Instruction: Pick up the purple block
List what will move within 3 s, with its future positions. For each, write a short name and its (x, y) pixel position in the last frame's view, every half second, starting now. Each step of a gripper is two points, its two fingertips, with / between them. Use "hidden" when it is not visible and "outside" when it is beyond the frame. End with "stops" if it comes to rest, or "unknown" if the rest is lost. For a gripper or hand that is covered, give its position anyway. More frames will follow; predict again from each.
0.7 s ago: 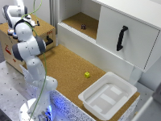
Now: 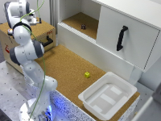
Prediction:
gripper: (26, 28)/(26, 28) (39, 31)/(31, 30) (48, 36)/(40, 34) (61, 37)/(54, 33) (71, 32)/(65, 29) (80, 28)/(73, 25) (85, 26)/(78, 23)

